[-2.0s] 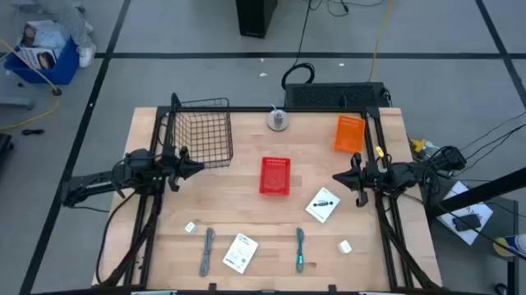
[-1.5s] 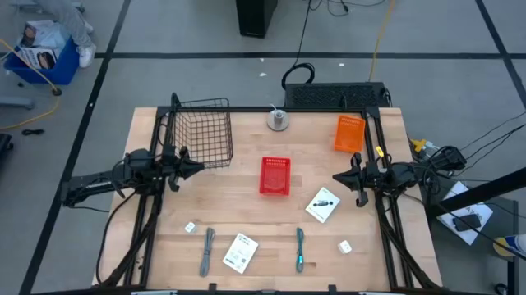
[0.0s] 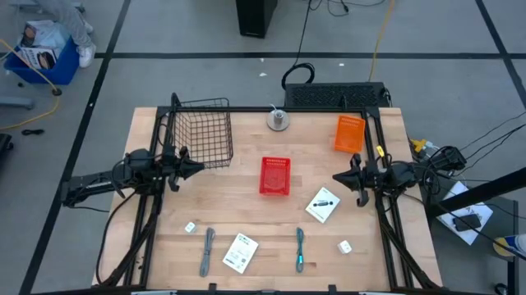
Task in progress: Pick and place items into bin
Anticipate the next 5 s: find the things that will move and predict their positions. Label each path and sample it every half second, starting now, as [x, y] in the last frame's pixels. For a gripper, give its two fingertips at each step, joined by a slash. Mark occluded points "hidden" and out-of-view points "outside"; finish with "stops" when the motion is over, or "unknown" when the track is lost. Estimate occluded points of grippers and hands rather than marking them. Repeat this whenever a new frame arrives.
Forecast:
robot's left gripper: [205, 167]/[205, 168] [205, 167]/[205, 167] [202, 148]/[202, 149] [191, 135]/[190, 135] [177, 137]/[175, 137] [209, 188]/[209, 188] [185, 228]/[186, 228] [184, 231]/[192, 234] [183, 231]/[197, 237] [182, 227]/[192, 232] [184, 225]/[194, 231]
robot's right gripper: [332, 178]/[332, 178] [331, 175]/[331, 175] [334, 163]/[334, 163] [331, 165]/[331, 165] [327, 165]/[327, 165] [326, 166]/[326, 166] [325, 168]/[325, 168] [324, 172]/[324, 172] stops

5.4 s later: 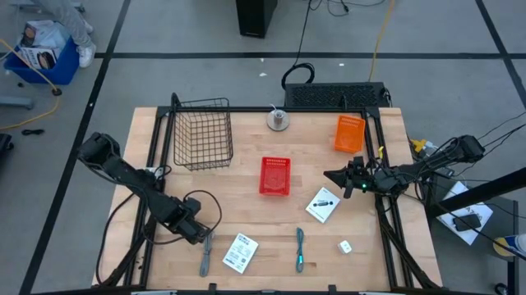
white charger block: hidden hidden [220, 219] [225, 216] hidden hidden hidden [233, 219] [234, 218] [235, 216] [234, 213]
robot's left gripper: [185, 227]/[194, 232] [192, 226]/[196, 229] [217, 206]/[220, 206] [222, 198]/[225, 199] [222, 215]/[233, 225] [220, 208]/[228, 222] [221, 209]/[228, 226] [228, 213]/[232, 225] [230, 214]/[234, 223] stops

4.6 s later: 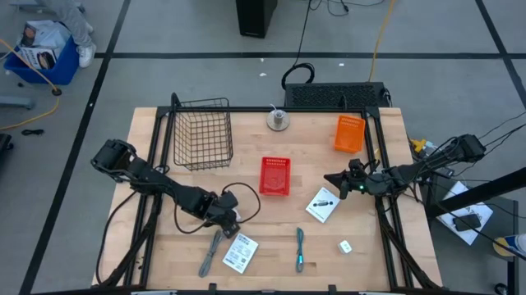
white charger block: [235, 216] [234, 212] [226, 183] [218, 153] hidden hidden hidden [210, 147] stops
robot's left gripper: [229, 215]/[235, 223] [230, 213]/[237, 219] [230, 191]/[237, 194] [218, 155]/[226, 154] [200, 139]/[208, 137] [199, 139]/[209, 138] [199, 145]/[209, 146] [205, 148]/[215, 148] [207, 143]/[217, 140] [202, 113]/[200, 111] [213, 132]/[211, 132]
robot's right gripper: [325, 177]/[325, 177] [325, 177]/[325, 177] [325, 177]/[325, 177] [325, 177]/[325, 177] [324, 176]/[324, 176] [324, 176]/[324, 176] [324, 176]/[324, 176] [324, 176]/[324, 176] [323, 174]/[323, 174] [326, 175]/[326, 175] [336, 208]/[334, 204]

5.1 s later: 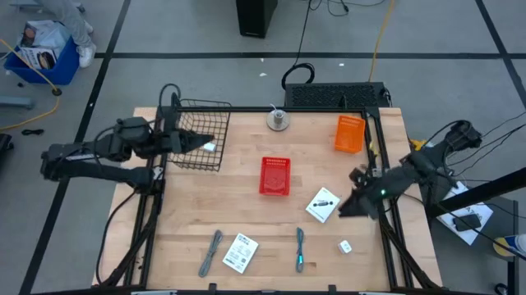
white cube charger: [344, 247] hidden hidden hidden hidden hidden [289, 189] [264, 160] [260, 154] [278, 157] hidden
robot's left gripper: [216, 136]/[215, 137] [223, 149]/[220, 154] [223, 150]/[219, 154] [223, 150]/[219, 155] [223, 152]/[220, 156] [223, 152]/[220, 156] [223, 152]/[220, 156] [210, 132]/[203, 136] [188, 118]/[177, 124] [196, 122]/[188, 127] [198, 124]/[190, 128]
robot's right gripper: [341, 218]/[340, 212] [342, 254]/[351, 243] [338, 253]/[350, 242] [338, 255]/[348, 246] [340, 255]/[344, 251] [310, 229]/[314, 227] [288, 189]/[291, 187] [259, 159]/[261, 157] [270, 159]/[274, 156] [278, 168]/[281, 165] [275, 179]/[278, 175]

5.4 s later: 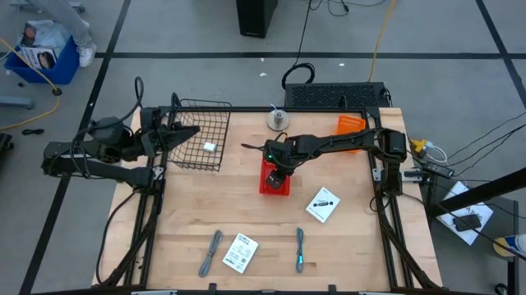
robot's left gripper: [201, 127]/[194, 131] [201, 127]/[194, 131] [202, 127]/[198, 131] [197, 112]/[205, 122] [196, 123]/[201, 134] [207, 128]/[208, 139] [200, 142]/[202, 152] [207, 142]/[209, 152] [209, 143]/[210, 153] [210, 145]/[211, 151] [209, 142]/[211, 148]
robot's right gripper: [275, 180]/[278, 176] [272, 180]/[275, 175] [273, 179]/[277, 174] [282, 176]/[285, 170] [296, 195]/[298, 190] [304, 198]/[307, 194] stops

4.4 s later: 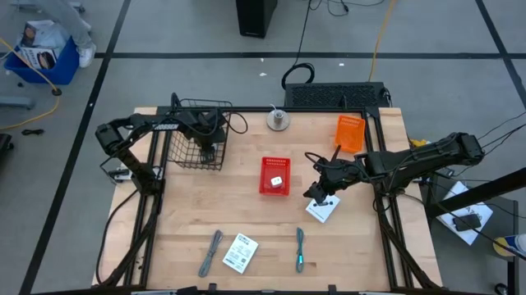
white charger block: hidden hidden hidden [249, 149] [269, 169] hidden [280, 173] stops
robot's left gripper: [210, 145]/[211, 151] [208, 144]/[210, 151] [209, 129]/[213, 135] [244, 142]/[247, 149] [270, 173]/[274, 180] [272, 165]/[277, 171] [273, 169]/[278, 172] [270, 155]/[273, 158] [254, 143]/[256, 147] [250, 145]/[253, 149] [249, 147]/[252, 151]
robot's right gripper: [304, 195]/[307, 192] [304, 194]/[307, 192] [303, 191]/[306, 188] [302, 186]/[306, 184] [303, 187]/[307, 185] [305, 190]/[308, 187] [305, 191]/[308, 189] [307, 220]/[310, 219] [294, 238]/[306, 237] [294, 240]/[305, 239] [301, 233]/[301, 233]

